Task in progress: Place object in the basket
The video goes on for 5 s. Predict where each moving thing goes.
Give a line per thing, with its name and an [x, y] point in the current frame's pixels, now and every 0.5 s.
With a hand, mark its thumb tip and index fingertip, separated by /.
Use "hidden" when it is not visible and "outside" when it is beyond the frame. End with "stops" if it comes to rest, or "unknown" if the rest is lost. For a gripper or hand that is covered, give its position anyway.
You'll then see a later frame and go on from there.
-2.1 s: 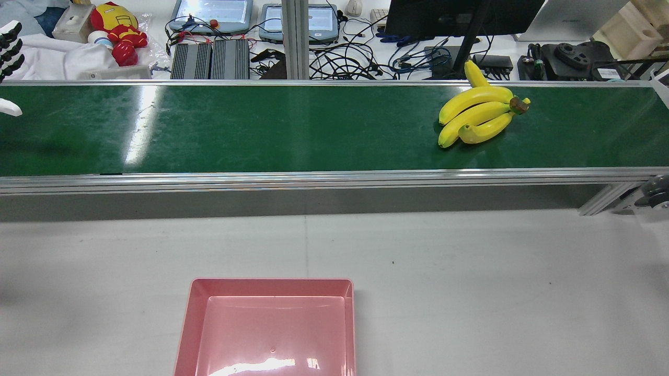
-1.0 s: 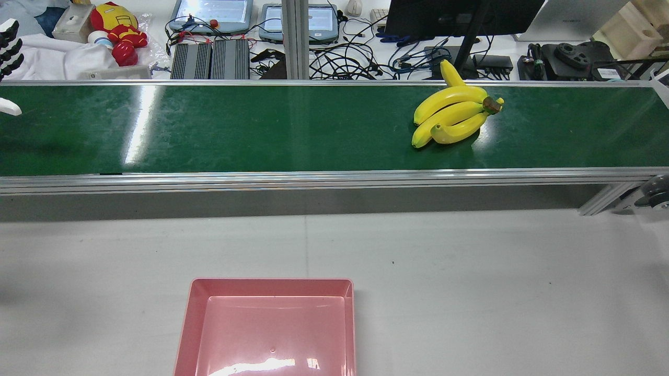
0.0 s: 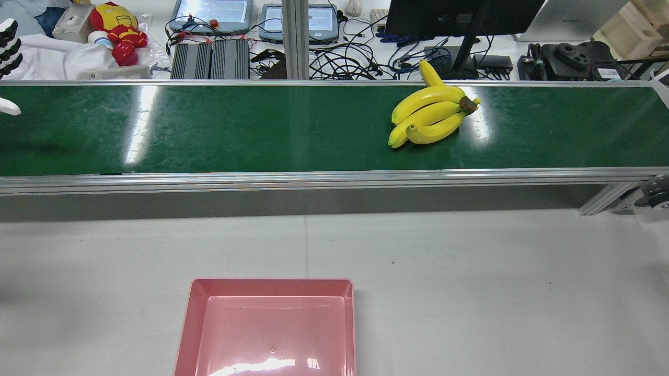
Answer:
yellow banana bunch: [432, 111] [420, 111] [408, 111] [396, 111] [384, 111] [372, 111] [361, 111] [349, 111] [337, 111] [325, 111] [314, 111]
white five-fingered robot hand: [19, 113]/[21, 55] [20, 113]/[20, 55] [21, 114]/[19, 55] [19, 113]/[16, 54] [17, 112]/[14, 53] [16, 111]/[12, 52] [16, 110]/[11, 52] [16, 110]/[9, 52] [17, 111]/[9, 55] [20, 115]/[9, 56] [31, 111]/[8, 43]

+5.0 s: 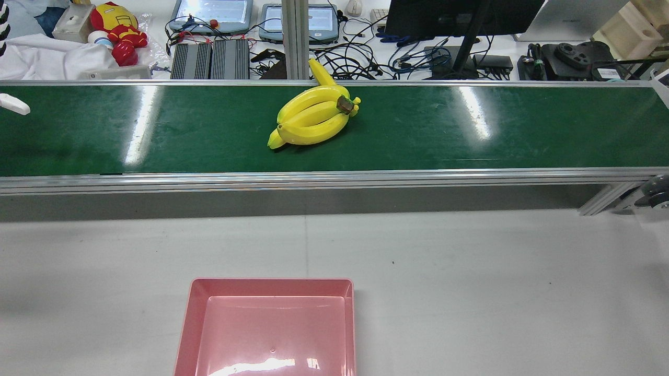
yellow banana bunch: [315, 111] [303, 111] [290, 111] [278, 111] [265, 111] [253, 111] [241, 111] [228, 111] [216, 111] [203, 112] [190, 112]
white five-fingered robot hand: [28, 111]/[5, 45] [67, 115]/[48, 20] [105, 123]/[93, 7] [144, 142]/[146, 27] [173, 145]/[173, 32] [190, 140]/[187, 29] [197, 135]/[189, 29] [200, 136]/[191, 38] [203, 141]/[197, 48] [205, 144]/[200, 59] [206, 147]/[204, 71]

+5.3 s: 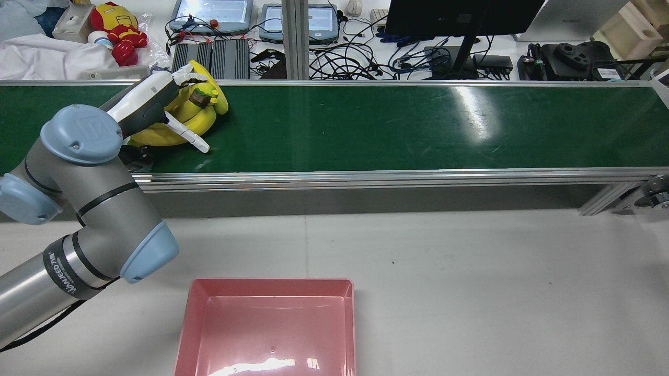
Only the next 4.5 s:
yellow banana bunch: [182, 113] [173, 120] [167, 116] [160, 124] [204, 216] [236, 290] [244, 309] [297, 312] [311, 320] [311, 321]
white five-fingered robot hand: [207, 149]/[206, 79] [203, 148]/[192, 90] [203, 136]/[190, 79] [199, 147]/[189, 85] [230, 254]/[242, 178] [252, 337]/[278, 253] [257, 336]/[287, 249] [236, 330]/[284, 222] [216, 337]/[271, 221] [141, 278]/[225, 216]

